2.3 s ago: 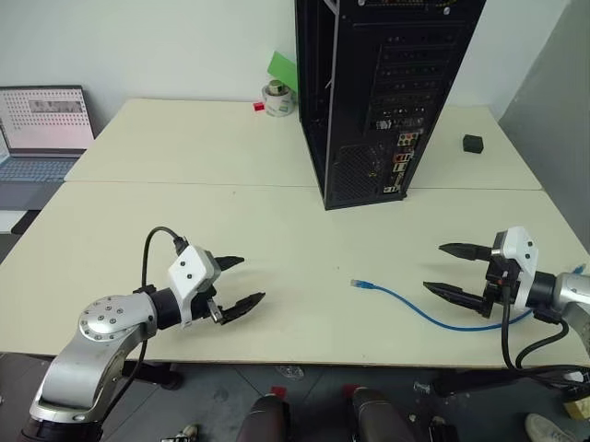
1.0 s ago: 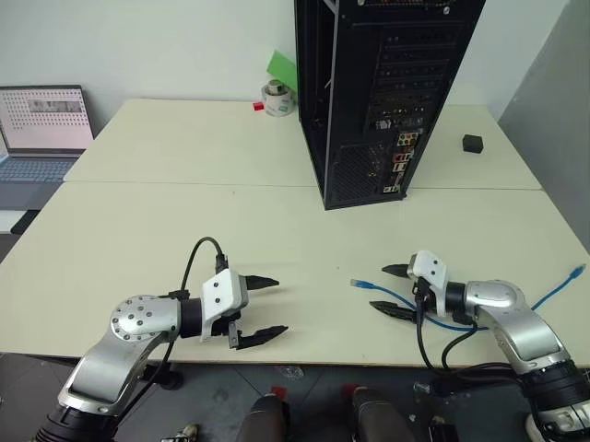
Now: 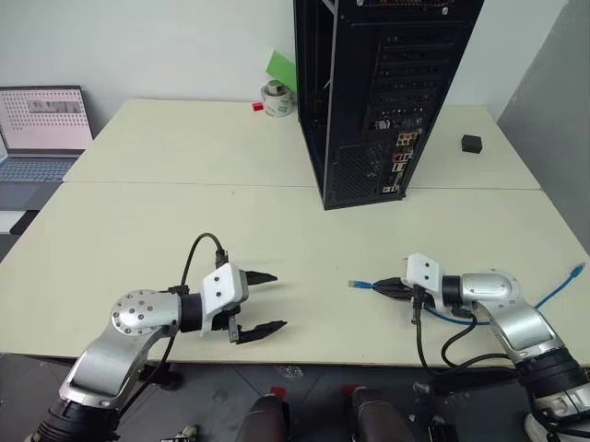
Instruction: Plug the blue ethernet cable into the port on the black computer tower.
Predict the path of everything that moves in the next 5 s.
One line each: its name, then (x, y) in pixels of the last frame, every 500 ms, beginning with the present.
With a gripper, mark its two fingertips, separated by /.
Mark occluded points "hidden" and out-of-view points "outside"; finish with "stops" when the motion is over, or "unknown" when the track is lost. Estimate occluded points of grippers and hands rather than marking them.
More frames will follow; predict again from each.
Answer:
blue ethernet cable: (470, 323) (445, 313) (424, 307) (424, 308) (424, 309) (423, 308) (419, 304) (416, 304) (420, 303) (442, 294) (459, 285)
left gripper: (277, 278)/(287, 322) (292, 270)/(299, 305) (306, 270)/(310, 290) (307, 268)/(309, 284) (309, 266)/(308, 279) (309, 260)/(307, 272) (308, 253)/(305, 265) (307, 250)/(305, 262) (307, 243)/(306, 259) (306, 221)/(317, 243) (311, 199)/(331, 222)
right gripper: (372, 285)/(372, 288) (346, 279)/(346, 284) (325, 274)/(326, 279) (328, 266)/(326, 280) (330, 257)/(326, 281) (325, 252)/(319, 279) (315, 252)/(308, 269) (313, 255)/(311, 261) (322, 247)/(321, 253) (366, 209)/(364, 214) (401, 177)/(398, 182)

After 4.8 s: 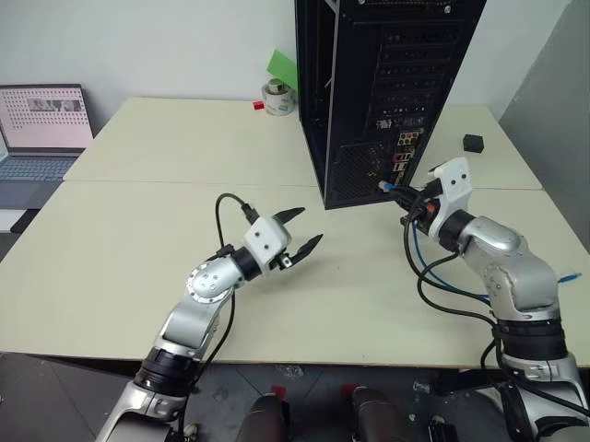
blue ethernet cable: (455, 289) (461, 282) (464, 279) (464, 278) (463, 277) (462, 275) (461, 274) (460, 274) (459, 274) (457, 272) (455, 271)
left gripper: (305, 208)/(323, 234) (314, 192)/(335, 215) (319, 184)/(341, 206) (323, 187)/(348, 206) (324, 189)/(350, 208) (326, 190)/(353, 210) stops
right gripper: (392, 186)/(389, 191) (402, 173)/(399, 177) (405, 166)/(401, 170) (404, 166)/(400, 169) (403, 163)/(399, 167) (402, 161)/(398, 165) (401, 159)/(397, 163) (399, 159)/(396, 162) (397, 158)/(393, 161) (395, 157)/(391, 160) (392, 156)/(389, 159)

